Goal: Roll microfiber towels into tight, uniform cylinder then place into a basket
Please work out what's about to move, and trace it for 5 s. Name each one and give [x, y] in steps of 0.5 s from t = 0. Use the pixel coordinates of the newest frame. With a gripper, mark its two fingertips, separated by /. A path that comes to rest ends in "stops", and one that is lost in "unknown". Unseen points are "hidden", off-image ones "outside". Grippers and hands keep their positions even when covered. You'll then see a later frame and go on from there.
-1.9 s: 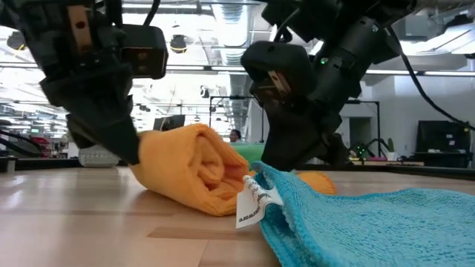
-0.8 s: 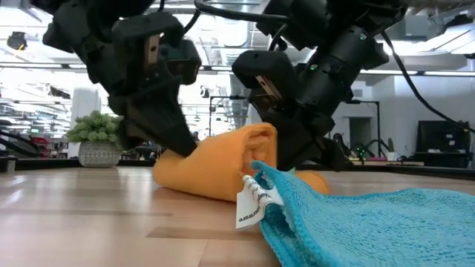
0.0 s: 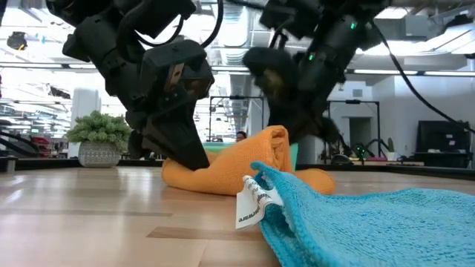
orange microfiber towel: [246, 168] [246, 168] [251, 171] [255, 173] [257, 173] [261, 175] [267, 178] [264, 172] stops
robot's left gripper: [207, 170]/[207, 170] [211, 167]/[211, 167] [221, 157]/[221, 157] [225, 130]/[225, 130] [226, 130]/[226, 130] [226, 147]/[226, 147] [222, 176]/[222, 176] [213, 178]/[213, 178] [215, 177]/[215, 177] stops
robot's right gripper: [260, 158]/[261, 158] [263, 104]/[263, 106] [259, 181]/[260, 181] [268, 189]/[269, 190] [270, 190]/[271, 191] [268, 189]/[269, 190] [271, 188]/[274, 192] [257, 116]/[265, 132] [344, 68]/[342, 78] [340, 123]/[328, 123] [313, 155]/[298, 142]

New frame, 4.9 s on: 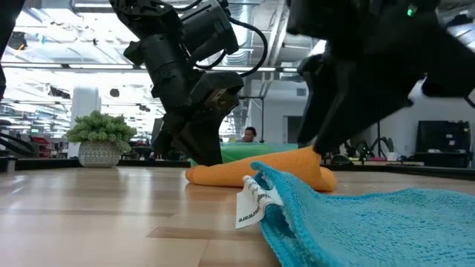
orange microfiber towel: [262, 171] [261, 174] [260, 176] [259, 175] [264, 175] [256, 170] [239, 164] [228, 162] [230, 167] [231, 172] [229, 174]
robot's left gripper: [216, 176]/[216, 176] [217, 176]/[217, 176] [217, 175]/[217, 175] [215, 174]/[215, 174] [200, 167]/[200, 167] [197, 123]/[197, 123] [176, 132]/[176, 132] [175, 151]/[175, 151] [166, 156]/[166, 156] [156, 173]/[156, 173] [179, 135]/[179, 135]
robot's right gripper: [317, 153]/[300, 141] [315, 177]/[299, 162] [313, 201]/[297, 184] [301, 208]/[299, 200] [291, 198]/[292, 197] [269, 184]/[272, 185] [249, 162]/[253, 165] [218, 147]/[221, 150] [207, 143]/[211, 146] [223, 162]/[227, 165] [248, 185]/[250, 187]

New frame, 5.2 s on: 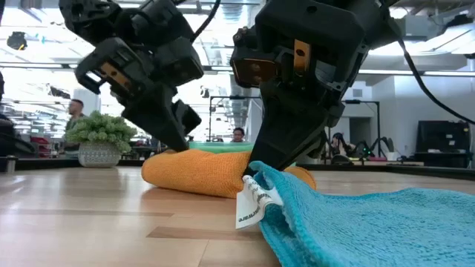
orange microfiber towel: [227, 174] [226, 175] [228, 171] [232, 168] [237, 168] [237, 169] [237, 170] [233, 172] [224, 171] [223, 165] [223, 158]
robot's left gripper: [184, 150]/[184, 150] [179, 181]/[179, 181] [178, 186]/[178, 186] [188, 187]/[188, 187] [190, 186]/[190, 186] [193, 180]/[193, 180] [196, 178]/[196, 178] [194, 177]/[194, 177] [189, 177]/[189, 177] [176, 167]/[176, 167] [160, 131]/[160, 131]
robot's right gripper: [248, 186]/[250, 187] [256, 189]/[257, 192] [259, 169]/[265, 180] [294, 100]/[294, 110] [300, 137]/[297, 137] [269, 130]/[262, 127] [255, 152]/[245, 146] [257, 189]/[250, 177] [235, 176]/[234, 173] [241, 172]/[241, 172] [233, 157]/[233, 157]

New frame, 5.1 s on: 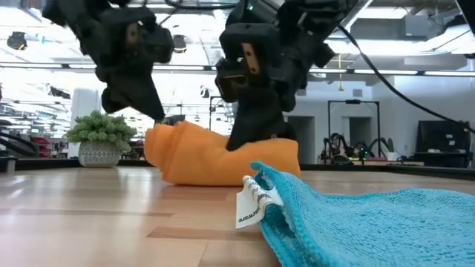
orange microfiber towel: [223, 156] [229, 156] [233, 156] [236, 155] [240, 157] [244, 159] [244, 159] [244, 159] [242, 162] [239, 165] [237, 166]
robot's left gripper: [162, 120]/[162, 120] [182, 108]/[182, 108] [197, 139]/[197, 139] [209, 139]/[209, 139] [210, 156]/[210, 156] [212, 171]/[212, 171] [211, 172]/[211, 172] [211, 172]/[211, 172] [209, 174]/[209, 174] [218, 159]/[218, 159] [231, 140]/[231, 140]
robot's right gripper: [230, 151]/[230, 153] [228, 154]/[229, 155] [227, 142]/[228, 143] [228, 138]/[229, 139] [225, 140]/[229, 145] [220, 134]/[235, 153] [251, 109]/[263, 125] [240, 67]/[245, 90] [240, 145]/[253, 158] [253, 179]/[265, 187] [248, 165]/[259, 174]

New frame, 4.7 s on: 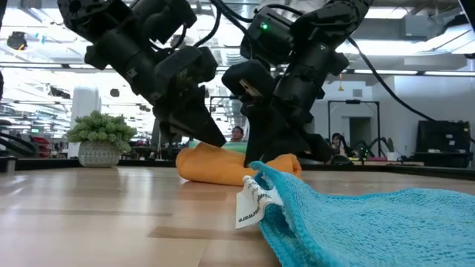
robot's left gripper: [224, 143]/[224, 143] [229, 158]/[229, 158] [220, 172]/[220, 172] [219, 172]/[219, 172] [222, 171]/[222, 171] stops
robot's right gripper: [251, 178]/[263, 186] [246, 163]/[257, 173] [258, 146]/[268, 156] [317, 79]/[323, 90] [431, 153]/[435, 157] [349, 119]/[356, 128] [282, 131]/[314, 166] [289, 143]/[320, 180] [289, 133]/[307, 167] [278, 128]/[298, 162] [266, 135]/[286, 171]

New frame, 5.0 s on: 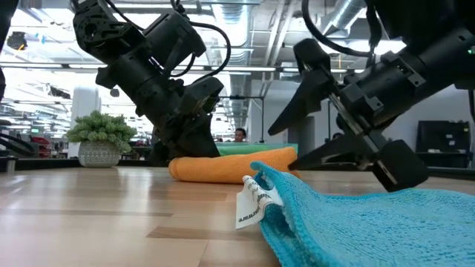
robot's left gripper: [223, 170]/[223, 170] [223, 170]/[223, 170] [221, 171]/[221, 171] [219, 172]/[219, 172] [216, 175]/[216, 175] [225, 167]/[225, 167] [225, 167]/[225, 167] [224, 168]/[224, 168] [229, 162]/[229, 162] [223, 169]/[223, 169] [212, 161]/[212, 161]
robot's right gripper: [266, 136]/[285, 171] [271, 155]/[290, 186] [265, 159]/[286, 188] [263, 160]/[285, 185] [288, 143]/[314, 168] [270, 125]/[289, 156] [242, 142]/[254, 172] [247, 163]/[265, 191] [246, 161]/[263, 184] [234, 165]/[242, 174] [236, 161]/[237, 163]

